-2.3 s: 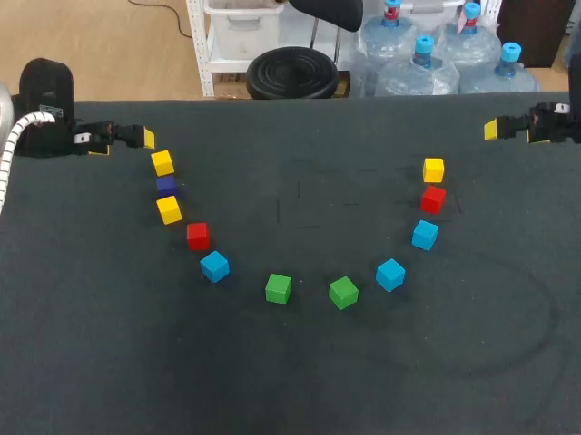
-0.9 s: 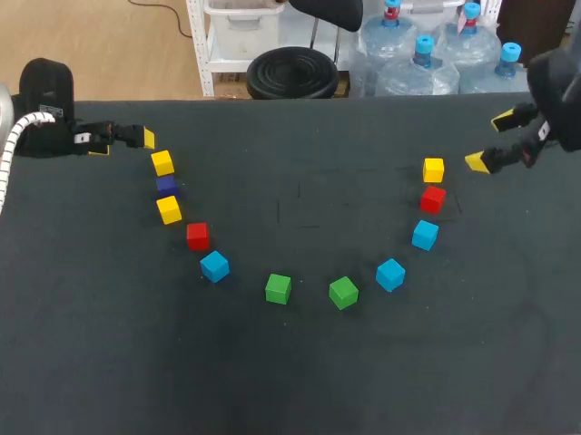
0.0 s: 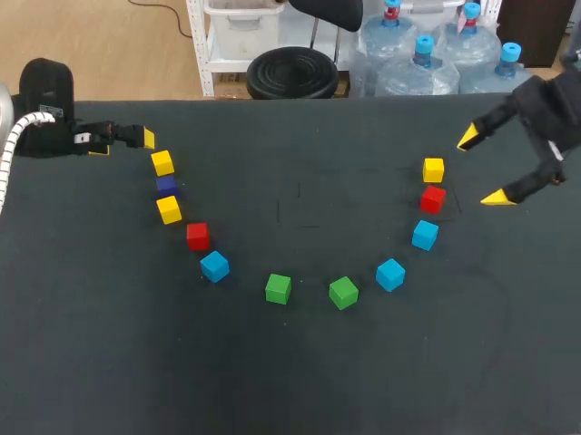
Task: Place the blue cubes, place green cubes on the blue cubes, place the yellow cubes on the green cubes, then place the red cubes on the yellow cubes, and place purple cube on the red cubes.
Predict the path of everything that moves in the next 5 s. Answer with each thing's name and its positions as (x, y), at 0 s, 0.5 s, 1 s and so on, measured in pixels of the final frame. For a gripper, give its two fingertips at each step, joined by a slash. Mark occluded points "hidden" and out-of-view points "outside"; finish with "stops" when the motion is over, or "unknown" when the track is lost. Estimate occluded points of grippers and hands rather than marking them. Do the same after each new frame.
robot's right gripper: (483, 200)/(463, 149) (494, 197)/(453, 154) (497, 191)/(448, 159) (470, 203)/(423, 167) (437, 239)/(396, 198) (414, 259)/(385, 229) (403, 270)/(376, 243) (413, 286)/(380, 248) (413, 290)/(392, 255) (408, 292)/(383, 249) (395, 282)/(381, 261)

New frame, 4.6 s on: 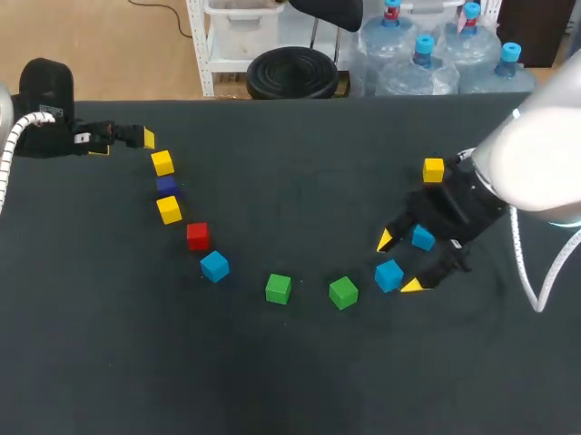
light blue cube: (389, 276) (386, 273) (372, 254) (336, 228) (315, 212) (310, 214) stops
robot's right gripper: (405, 290)/(382, 251) (392, 278)/(383, 263) (380, 260)/(372, 245) (341, 236)/(337, 220) (317, 217)/(316, 201) (313, 221)/(314, 206) stops

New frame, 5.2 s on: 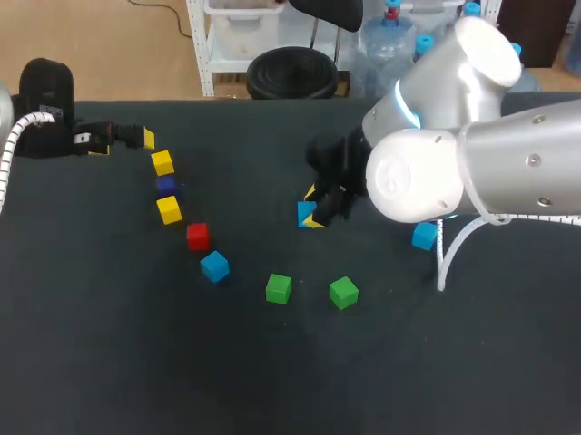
light blue cube: (425, 236) (425, 236) (425, 236) (425, 236) (425, 236) (425, 236) (425, 236) (423, 236) (399, 222) (370, 212) (351, 212)
robot's right gripper: (309, 223)/(311, 203) (314, 224)/(317, 184) (365, 235)/(346, 192) (406, 235)/(364, 200) (441, 231)/(388, 212) (444, 238)/(393, 218) (442, 242)/(404, 226) (432, 239)/(415, 232) (415, 220)/(401, 209) (373, 219)/(365, 206) (355, 219)/(352, 206)

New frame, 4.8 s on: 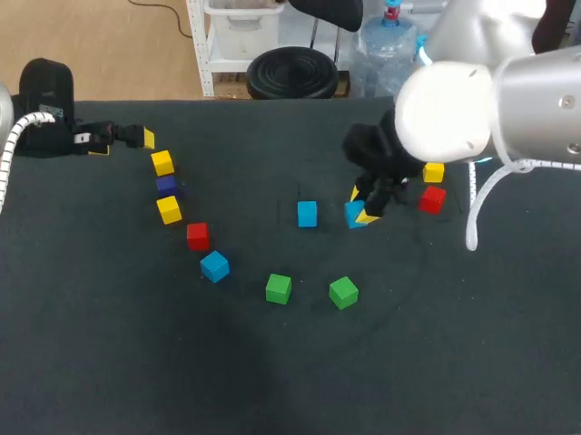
light blue cube: (357, 214) (343, 208) (339, 212) stops
robot's right gripper: (361, 220)/(356, 207) (346, 215)/(346, 202) (343, 220)/(343, 206) (339, 219)/(339, 205) stops

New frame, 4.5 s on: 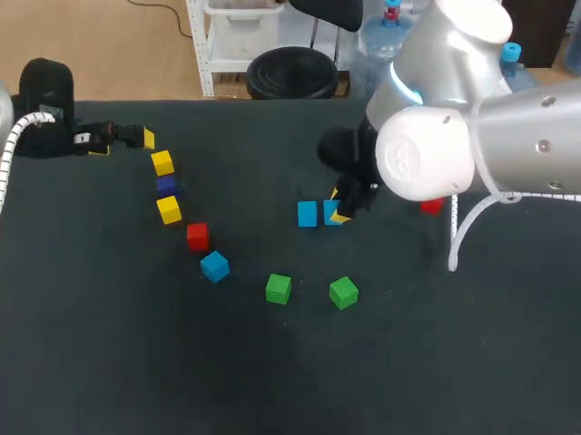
robot's left gripper: (107, 148)/(149, 143) (107, 148)/(149, 143) (107, 148)/(149, 143) (107, 148)/(149, 143) (107, 148)/(149, 143) (107, 148)/(149, 143) (107, 148)/(149, 143) (125, 155)/(162, 166) (157, 163)/(176, 193) (161, 150)/(166, 187) (162, 152)/(164, 191)
robot's right gripper: (336, 219)/(336, 205) (337, 220)/(337, 207) (338, 220)/(338, 205) (338, 228)/(337, 191) (362, 213)/(355, 173) (416, 212)/(409, 171) (438, 222)/(424, 179) stops

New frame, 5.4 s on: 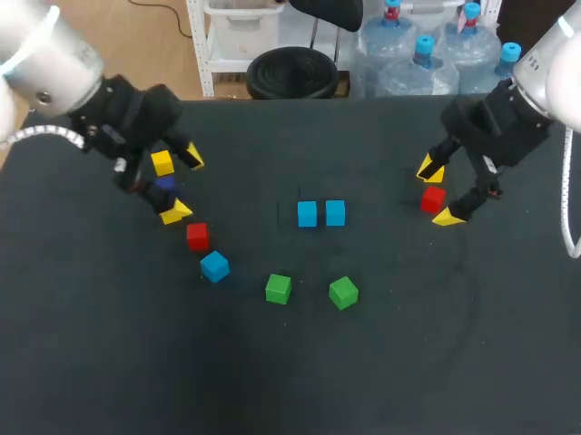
light blue cube: (214, 266) (214, 266) (214, 266) (214, 266) (214, 266) (217, 267) (232, 245) (254, 222) (272, 214) (281, 213) (280, 212)
robot's left gripper: (198, 166)/(186, 211) (222, 200)/(191, 243) (227, 231)/(189, 272) (228, 245)/(191, 285) (232, 249)/(201, 279) (224, 259)/(211, 272) (235, 236)/(226, 250) (256, 208)/(253, 222) (274, 202)/(274, 214) (280, 204)/(279, 216) (280, 204)/(279, 216)

